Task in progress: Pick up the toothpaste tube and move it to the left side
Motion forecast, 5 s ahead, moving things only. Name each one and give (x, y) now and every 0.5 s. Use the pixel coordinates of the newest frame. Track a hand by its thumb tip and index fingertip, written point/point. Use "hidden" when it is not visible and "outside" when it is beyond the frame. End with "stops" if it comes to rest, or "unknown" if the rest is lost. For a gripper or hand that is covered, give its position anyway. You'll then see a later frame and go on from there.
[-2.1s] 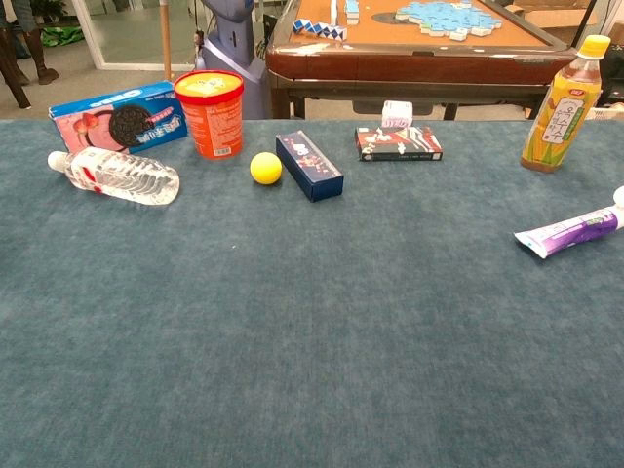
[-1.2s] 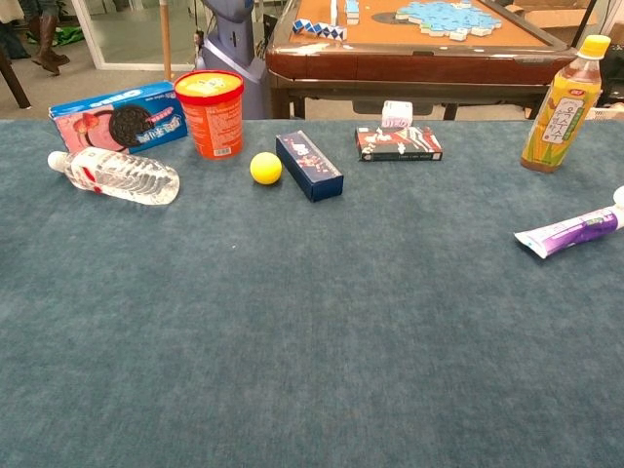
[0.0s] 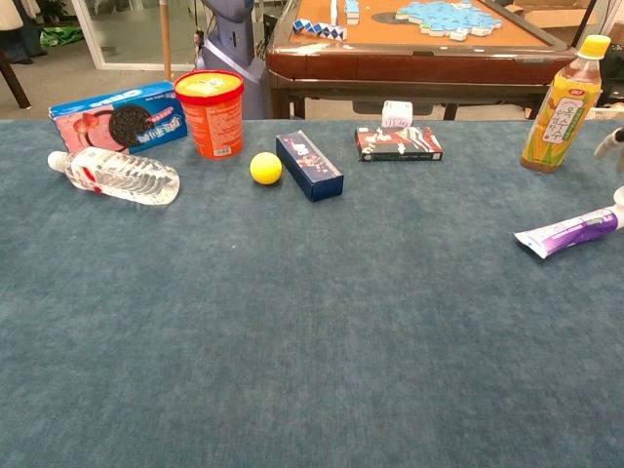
purple and white toothpaste tube: (577, 230) (577, 230) (560, 224) (539, 218) (524, 214) (519, 214) (516, 214) (487, 223) (474, 242) stops
right robot hand: (622, 213)/(596, 157) (622, 218)/(578, 163) (584, 217)/(536, 162) (545, 213)/(501, 152) (525, 210)/(484, 138) (568, 219)/(525, 151) (527, 228)/(503, 169) (477, 243)/(456, 182) (496, 253)/(460, 184) (482, 258)/(446, 188) (457, 282)/(410, 205)

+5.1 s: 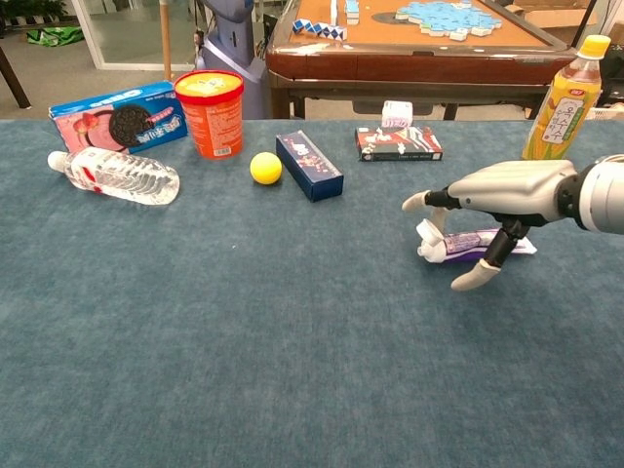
purple and white toothpaste tube: (472, 245) (472, 245) (472, 245) (472, 245) (473, 245) (472, 246) (467, 230) (424, 207) (362, 207) (331, 210) (323, 201)
right robot hand: (452, 287)/(403, 209) (478, 275)/(433, 213) (501, 256)/(467, 215) (489, 258)/(466, 223) (480, 258)/(468, 232) (472, 256)/(465, 234) (465, 240)/(456, 217) (424, 216)/(409, 192) (364, 215)/(347, 192) (332, 220)/(315, 196) (325, 210)/(309, 187)
left robot hand: outside outside outside outside outside outside outside outside (96, 202)/(184, 139) (148, 236)/(240, 181) (151, 247)/(240, 193)

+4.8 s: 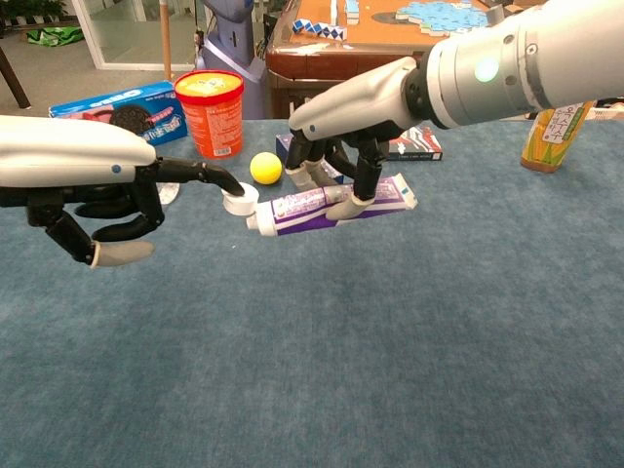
purple and white toothpaste tube: (325, 207) (320, 192) (315, 173) (313, 159) (317, 147) (320, 135) (326, 129) (314, 143) (259, 169) (177, 178) (131, 173)
right robot hand: (327, 215)/(309, 192) (324, 201)/(308, 179) (316, 177)/(303, 156) (315, 164)/(302, 142) (321, 151)/(309, 130) (316, 139)/(305, 116) (323, 131)/(316, 108) (312, 147)/(311, 121) (261, 175)/(265, 146) (180, 186)/(190, 157) (131, 182)/(146, 153)
left robot hand: (153, 247)/(243, 193) (148, 249)/(236, 192) (153, 239)/(238, 179) (149, 233)/(232, 174) (146, 228)/(228, 169) (144, 216)/(219, 165) (90, 173)/(160, 99) (13, 147)/(80, 50) (13, 105)/(65, 12) (1, 35)/(88, 3) (7, 0)/(112, 7)

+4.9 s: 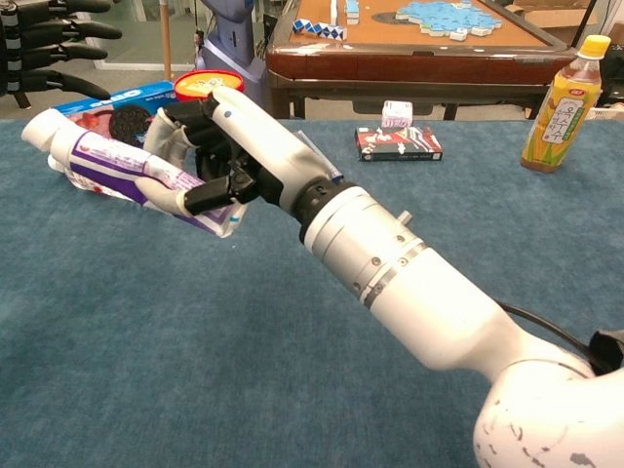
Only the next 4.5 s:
purple and white toothpaste tube: (135, 174) (114, 172) (106, 169) (112, 168) (120, 168) (142, 183) (196, 244) (205, 279) (188, 292) (188, 292)
right robot hand: (136, 182)/(150, 153) (111, 179)/(128, 152) (98, 174)/(117, 150) (97, 168)/(121, 147) (94, 165)/(122, 146) (109, 183)/(135, 162) (170, 253)/(183, 229) (204, 275)/(198, 241) (284, 219)/(248, 152) (474, 145)/(460, 117)
left robot hand: (5, 0)/(110, 6) (14, 0)/(119, 10) (28, 0)/(131, 13) (43, 0)/(141, 13) (47, 0)/(146, 11) (38, 0)/(143, 13) (4, 0)/(112, 12) (0, 1)/(97, 11) (0, 5)/(91, 11) outside

